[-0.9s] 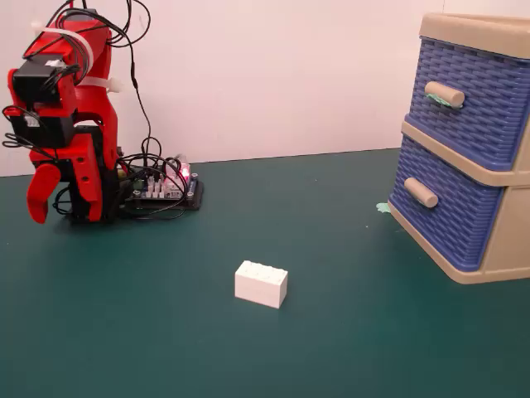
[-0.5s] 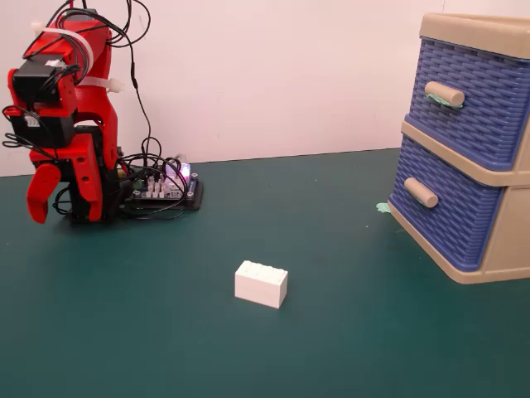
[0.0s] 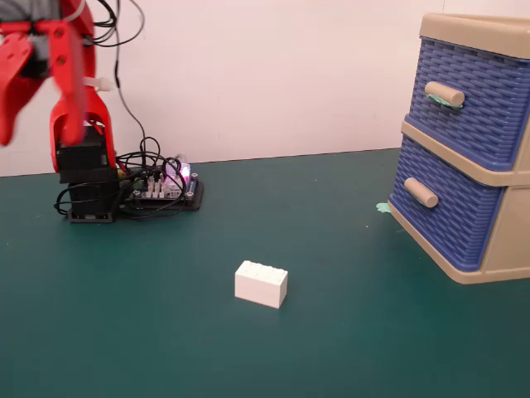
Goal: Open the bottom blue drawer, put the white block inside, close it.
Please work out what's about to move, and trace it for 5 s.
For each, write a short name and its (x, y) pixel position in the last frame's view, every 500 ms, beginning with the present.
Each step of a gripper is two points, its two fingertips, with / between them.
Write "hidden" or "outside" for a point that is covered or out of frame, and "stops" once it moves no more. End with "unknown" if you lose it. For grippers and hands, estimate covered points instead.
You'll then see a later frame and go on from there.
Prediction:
blue drawer with beige handle: (484, 197) (484, 197) (484, 197) (484, 197) (483, 196) (481, 196) (437, 198) (422, 202) stops
red robot gripper: (4, 144)/(70, 143) (224, 189)/(258, 155) (355, 226)/(366, 177) (406, 230)/(408, 182) (423, 211)/(425, 174) (420, 206)/(425, 179) (366, 204)/(373, 183) (304, 191)/(320, 148) (200, 188)/(247, 155) (211, 234)/(253, 212) (235, 297)/(269, 270)

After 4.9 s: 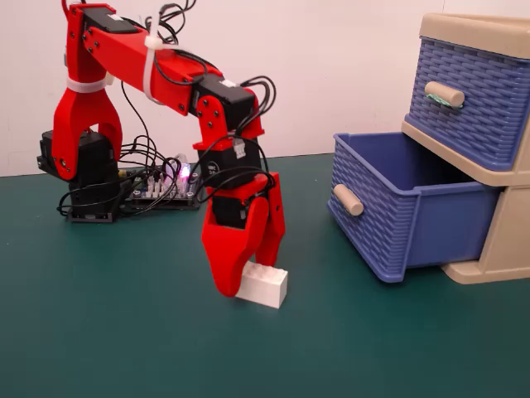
white block: (261, 284) (263, 282) (257, 219) (305, 133) (388, 96) hidden hidden hidden hidden hidden hidden
blue drawer with beige handle: (421, 203) (421, 203) (421, 203) (421, 203) (421, 203) (421, 203) (425, 201) (473, 197) (484, 197) stops
red robot gripper: (229, 296)/(267, 269) (258, 303)/(281, 277) (254, 244)/(280, 222) (299, 157)/(330, 137) (382, 129)/(413, 102) (358, 153)/(402, 120) (322, 193)/(367, 176) (383, 209)/(420, 181) (211, 160)/(276, 150) (118, 179)/(183, 174) (60, 218)/(117, 214)

